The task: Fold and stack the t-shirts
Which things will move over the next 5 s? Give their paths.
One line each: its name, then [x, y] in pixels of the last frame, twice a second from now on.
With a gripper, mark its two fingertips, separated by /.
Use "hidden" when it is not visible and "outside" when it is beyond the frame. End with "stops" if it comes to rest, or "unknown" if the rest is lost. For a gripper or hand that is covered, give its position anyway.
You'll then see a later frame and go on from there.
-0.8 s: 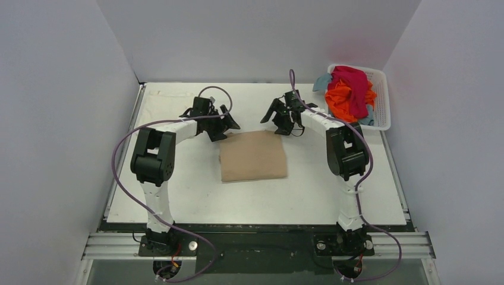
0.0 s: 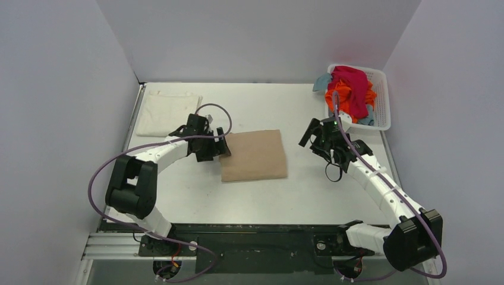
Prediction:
folded tan t-shirt: [253, 156] [255, 153] [244, 145] [224, 132] [207, 118] [190, 105] [182, 108] [174, 112] [166, 115] stops
robot's left gripper: [213, 158]/[230, 153] [227, 156]/[234, 154] [224, 142]/[225, 142] [189, 105]/[191, 105] [174, 84]/[175, 84] [175, 85]/[176, 85] [168, 79]/[170, 79] [156, 92]/[158, 92] [127, 102]/[147, 101] [163, 103]/[184, 95] [207, 177]/[227, 173]
robot's right gripper: [299, 140]/[319, 149] [309, 148]/[329, 156] [311, 151]/[333, 156] [311, 152]/[333, 156] [313, 152]/[335, 156] [313, 152]/[335, 156] [313, 152]/[335, 156] [315, 153]/[337, 156] [316, 154]/[338, 158] [318, 148]/[340, 155] [321, 168]/[341, 177]

